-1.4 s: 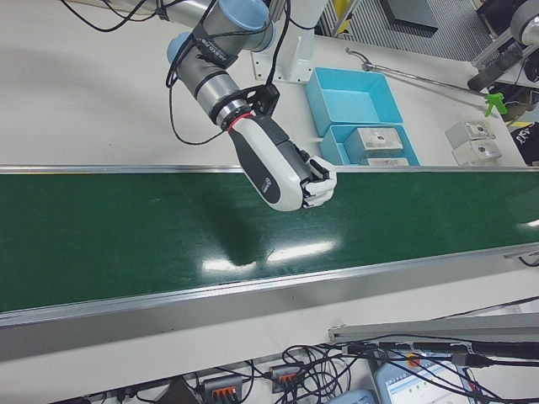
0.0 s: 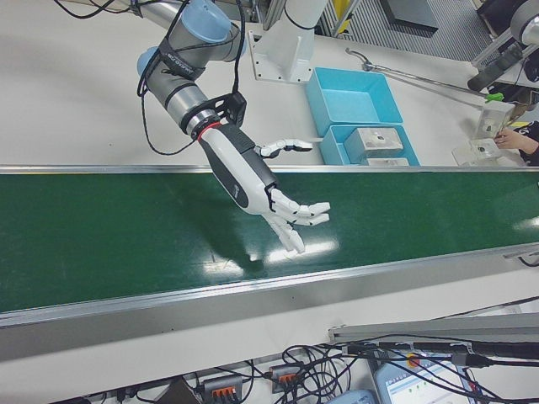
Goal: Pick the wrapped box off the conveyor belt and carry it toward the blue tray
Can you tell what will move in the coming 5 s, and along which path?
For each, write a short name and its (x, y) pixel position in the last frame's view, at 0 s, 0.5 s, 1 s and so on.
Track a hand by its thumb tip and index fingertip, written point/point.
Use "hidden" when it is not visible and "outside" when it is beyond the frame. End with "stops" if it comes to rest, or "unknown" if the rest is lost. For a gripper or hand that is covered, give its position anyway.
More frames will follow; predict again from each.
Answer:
wrapped white box: (494, 121) (511, 149) (528, 178) (534, 190) (532, 189) (530, 189) (528, 188) (525, 187) (522, 186) (517, 185) (511, 185)
white five-fingered robot hand: (312, 146)/(329, 205) (316, 144)/(332, 202) (320, 142)/(335, 198) (322, 140)/(336, 196) (321, 140)/(336, 195) (321, 140)/(337, 195) (321, 139)/(338, 193) stops

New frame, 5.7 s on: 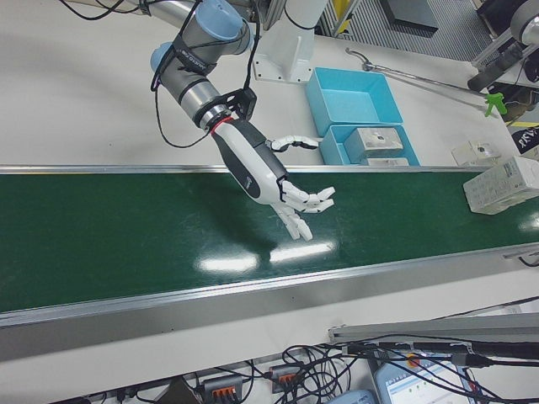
wrapped white box: (504, 185) (499, 185) (493, 185) (484, 186) (476, 186) (467, 186) (458, 186) (450, 186) (440, 186) (431, 187) (421, 187)
white five-fingered robot hand: (318, 145)/(334, 189) (312, 144)/(326, 198) (307, 143)/(318, 206) (307, 141)/(319, 208) (307, 140)/(320, 211) (308, 137)/(322, 210) (310, 134)/(324, 208) (311, 132)/(326, 206) stops

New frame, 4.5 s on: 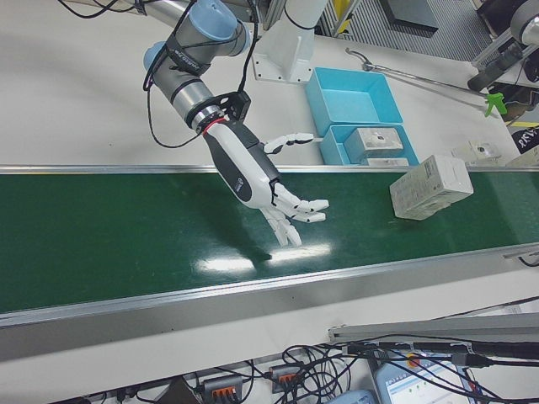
wrapped white box: (431, 187) (421, 187) (412, 187) (402, 188) (393, 188) (385, 188) (376, 188) (363, 188) (350, 188) (338, 188) (328, 187)
white five-fingered robot hand: (313, 136)/(328, 203) (314, 135)/(329, 203) (314, 135)/(330, 202) (314, 134)/(330, 202) (315, 134)/(331, 201) (315, 134)/(331, 201) (317, 135)/(333, 202) (320, 140)/(336, 203) (322, 145)/(339, 205) (325, 149)/(343, 205) (326, 151)/(348, 205)

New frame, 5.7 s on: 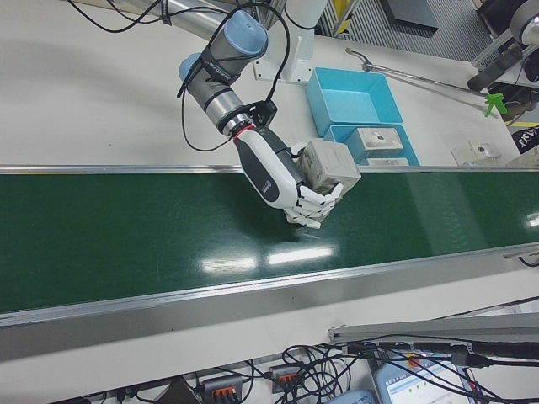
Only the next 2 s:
wrapped white box: (324, 180) (354, 147) (383, 115) (388, 116) (385, 127)
white five-fingered robot hand: (318, 151)/(341, 186) (346, 121)/(370, 152) (374, 92)/(400, 117) (379, 96)/(406, 118) (376, 108)/(404, 128)

